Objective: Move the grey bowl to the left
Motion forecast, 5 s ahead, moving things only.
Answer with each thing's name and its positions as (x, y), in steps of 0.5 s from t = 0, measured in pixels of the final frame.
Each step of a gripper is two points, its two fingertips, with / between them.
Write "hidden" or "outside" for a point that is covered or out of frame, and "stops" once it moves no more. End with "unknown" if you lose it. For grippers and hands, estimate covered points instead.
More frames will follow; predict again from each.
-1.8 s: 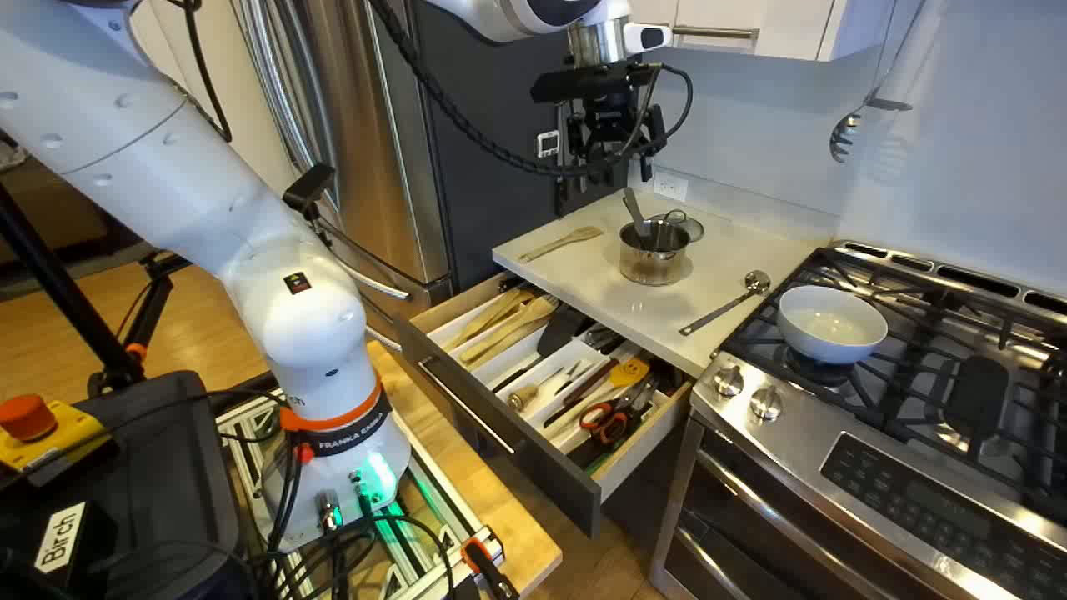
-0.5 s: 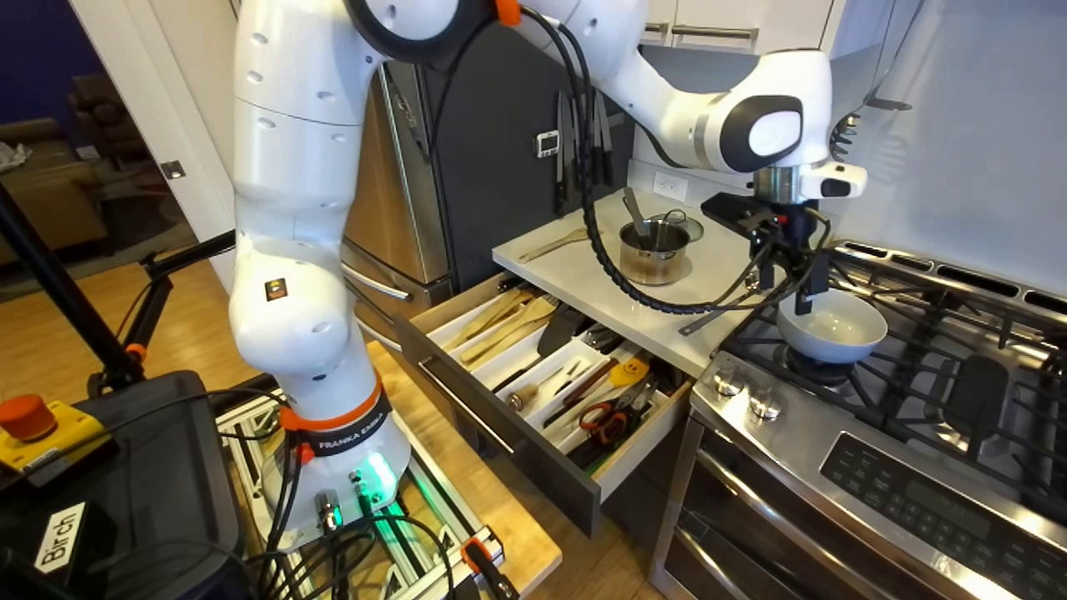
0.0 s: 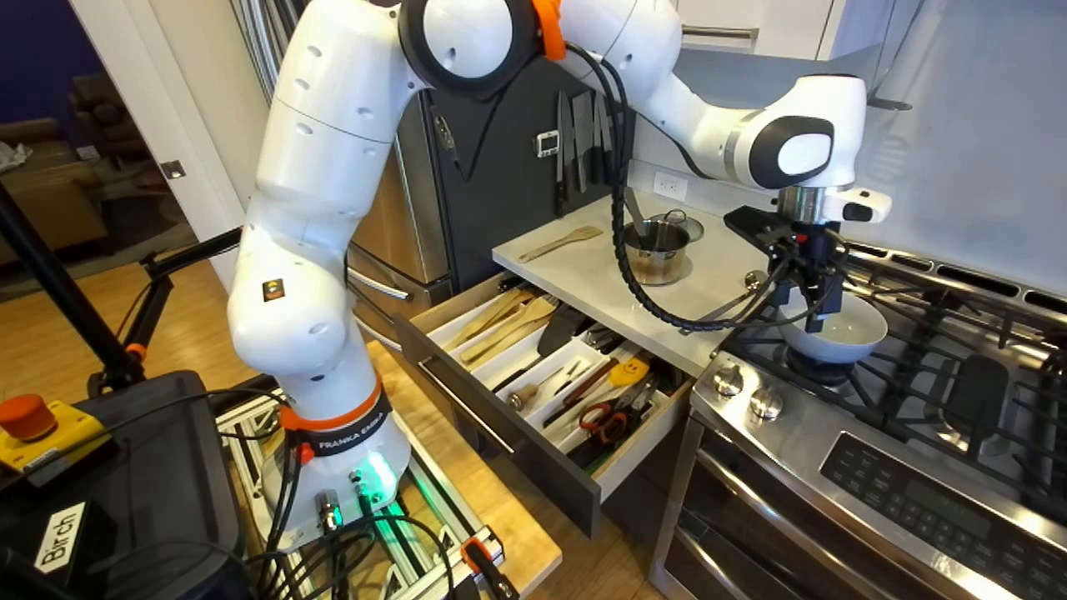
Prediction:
grey bowl: (830, 325) (830, 325) (830, 325) (830, 325) (832, 325) (833, 325) (836, 313) (840, 298) (759, 246) (692, 218) (660, 202)
gripper: (816, 331)/(785, 306) (797, 325)/(788, 295) (801, 330)/(813, 299) (803, 330)/(822, 300) (791, 344)/(812, 316) (797, 349)/(808, 335) (803, 343)/(805, 340) (811, 329)/(813, 327) (753, 273)/(754, 271) (699, 247)/(699, 245) (669, 228)/(668, 225)

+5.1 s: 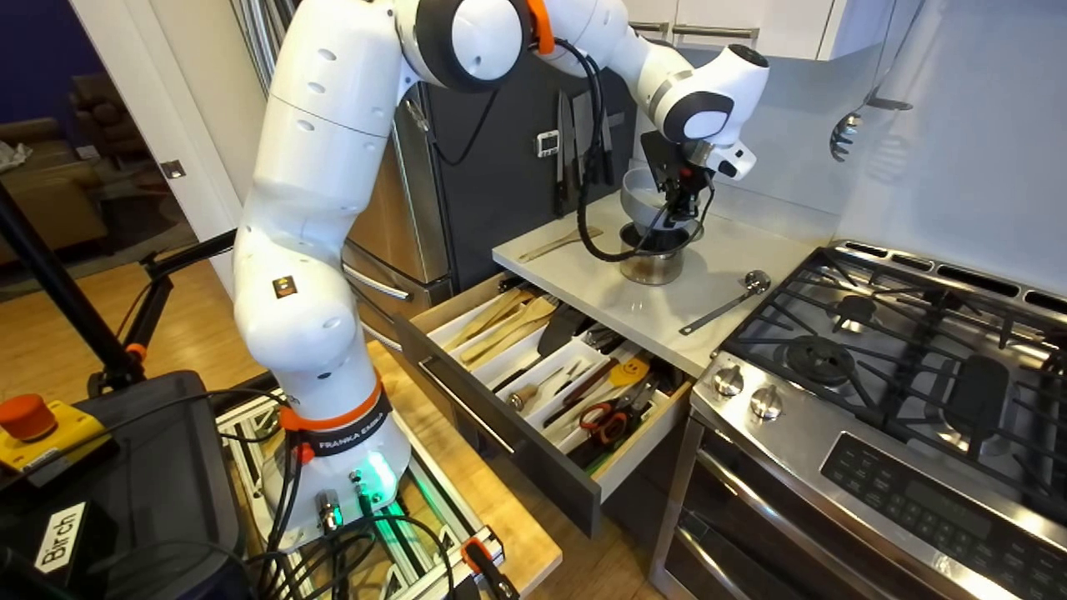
grey bowl: (655, 198) (604, 205) (564, 205) (576, 226) (580, 230) (593, 230) (606, 230) (616, 230) stops
steel pot: (654, 252) (654, 252) (654, 252) (654, 252) (656, 252) (660, 253) (667, 255) stops
gripper: (670, 228)/(669, 226) (630, 228)/(628, 226) (585, 217)/(584, 215) (593, 241)/(591, 239) (601, 245)/(600, 243) (612, 248)/(611, 247) (622, 251)/(621, 250) (629, 250)/(629, 248) (631, 248)/(631, 247) (630, 242)/(627, 233) (621, 211)/(606, 195)

